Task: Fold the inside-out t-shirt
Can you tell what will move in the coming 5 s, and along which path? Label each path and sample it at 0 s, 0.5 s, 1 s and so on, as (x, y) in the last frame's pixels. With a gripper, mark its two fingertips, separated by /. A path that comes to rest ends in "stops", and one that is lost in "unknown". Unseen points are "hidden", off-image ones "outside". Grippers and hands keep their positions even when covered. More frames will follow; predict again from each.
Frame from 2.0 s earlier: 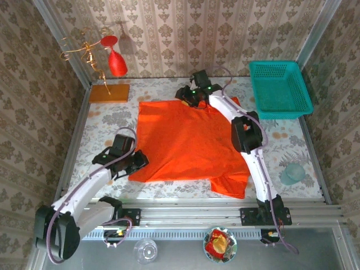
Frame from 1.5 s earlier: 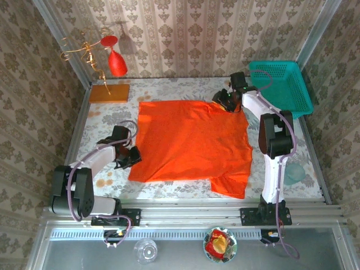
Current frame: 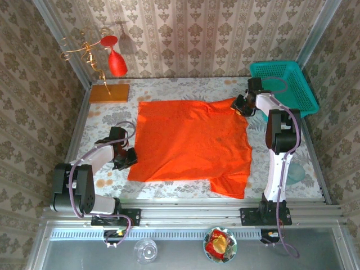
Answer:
robot's left gripper: (134, 163)/(135, 163) (134, 163)/(135, 163) (134, 163)/(135, 163) (133, 161)/(134, 161) (132, 162)/(134, 161) (133, 162)/(134, 161) (131, 161)/(133, 160) (132, 161)/(133, 160) (132, 162)/(134, 161) (134, 161)/(136, 160) (144, 160)/(145, 160)
robot's right gripper: (232, 108)/(236, 111) (232, 107)/(235, 109) (233, 102)/(234, 102) (229, 82)/(232, 87) (222, 89)/(228, 97) (209, 88)/(214, 97) (206, 80)/(211, 89) (206, 88)/(211, 97) (198, 86)/(203, 95) (199, 87)/(205, 96) (211, 99)/(219, 106)

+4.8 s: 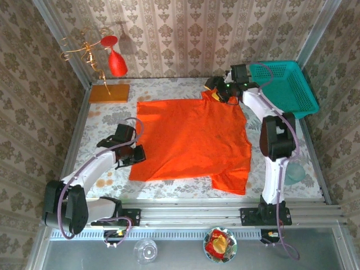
robot's left gripper: (142, 159)/(144, 158) (144, 161)/(145, 161) (140, 153)/(141, 153) (139, 150)/(143, 148) (141, 155)/(144, 154) (140, 156)/(144, 155) (140, 159)/(143, 158) (140, 160)/(143, 158) (139, 161)/(143, 159) (139, 160)/(142, 159) (129, 161)/(136, 158)
robot's right gripper: (206, 86)/(213, 95) (223, 133)/(233, 140) (224, 163)/(235, 168) (220, 183)/(231, 188) (211, 181)/(223, 184) (202, 184)/(209, 183) (203, 186)/(203, 186) (195, 184)/(203, 183) (200, 184)/(213, 185) (217, 166)/(229, 171) (230, 162)/(242, 170)

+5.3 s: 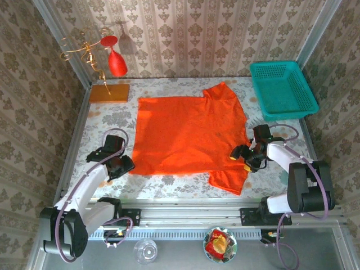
robot's left gripper: (124, 170)/(131, 167) (126, 177)/(130, 174) (127, 173)/(131, 170) (128, 175)/(133, 173) (130, 175)/(131, 174) (132, 173)/(132, 173) (133, 172)/(133, 172) (133, 172)/(133, 171) (131, 172)/(131, 172) (130, 171)/(131, 171) (131, 155)/(131, 155)
robot's right gripper: (232, 158)/(244, 167) (234, 155)/(245, 164) (235, 154)/(246, 163) (235, 154)/(247, 163) (235, 158)/(247, 166) (233, 187)/(243, 190) (233, 191)/(240, 195) (236, 192)/(237, 193) (244, 189)/(244, 189) (249, 182)/(249, 182) (245, 153)/(246, 153)

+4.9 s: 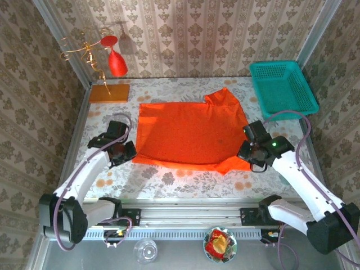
orange t-shirt: (194, 135) (195, 134) (195, 133) (194, 132) (194, 131) (193, 131) (193, 131) (193, 134) (193, 139) (193, 142) (193, 142)
robot's left gripper: (131, 156)/(131, 156) (134, 151)/(135, 150) (134, 148)/(134, 148) (132, 146)/(132, 146) (134, 143)/(134, 143) (133, 142)/(137, 140) (139, 148)/(141, 147) (139, 154)/(140, 153) (138, 163)/(139, 162) (137, 163)/(140, 162) (141, 161)/(144, 159)
robot's right gripper: (245, 155)/(245, 156) (242, 145)/(242, 145) (239, 138)/(240, 139) (239, 136)/(240, 136) (239, 135)/(239, 136) (236, 133)/(243, 136) (228, 141)/(240, 147) (230, 148)/(247, 157) (233, 155)/(249, 165) (226, 159)/(241, 168) (219, 151)/(232, 160)

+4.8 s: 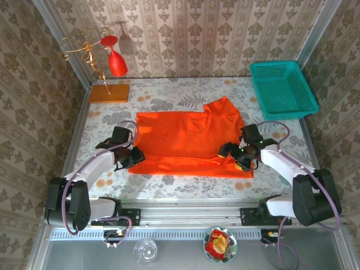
robot's right gripper: (220, 155)/(235, 165) (219, 152)/(231, 161) (217, 145)/(227, 153) (215, 135)/(224, 142) (213, 149)/(225, 158) (206, 137)/(215, 146) (203, 145)/(212, 153) (200, 144)/(209, 152) (197, 141)/(206, 148) (213, 129)/(222, 138) (223, 129)/(230, 138)

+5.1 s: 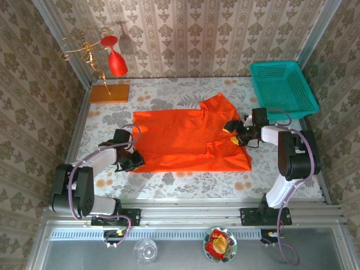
orange t-shirt: (190, 139) (190, 139) (190, 138) (190, 139) (190, 140) (190, 144) (190, 148) (189, 151) stops
robot's left gripper: (140, 166)/(143, 164) (140, 166)/(143, 164) (140, 165)/(143, 164) (139, 166)/(142, 164) (139, 167)/(142, 165) (141, 152)/(143, 150) (139, 161)/(141, 160) (136, 170)/(139, 168) (131, 158)/(135, 156) (126, 129)/(132, 128) (130, 131)/(134, 129)
robot's right gripper: (224, 129)/(231, 138) (227, 138)/(235, 148) (233, 141)/(240, 152) (234, 151)/(242, 162) (242, 153)/(250, 165) (228, 140)/(237, 151) (228, 148)/(237, 159) (229, 159)/(239, 170) (230, 146)/(241, 156) (229, 126)/(241, 133) (228, 126)/(240, 133)

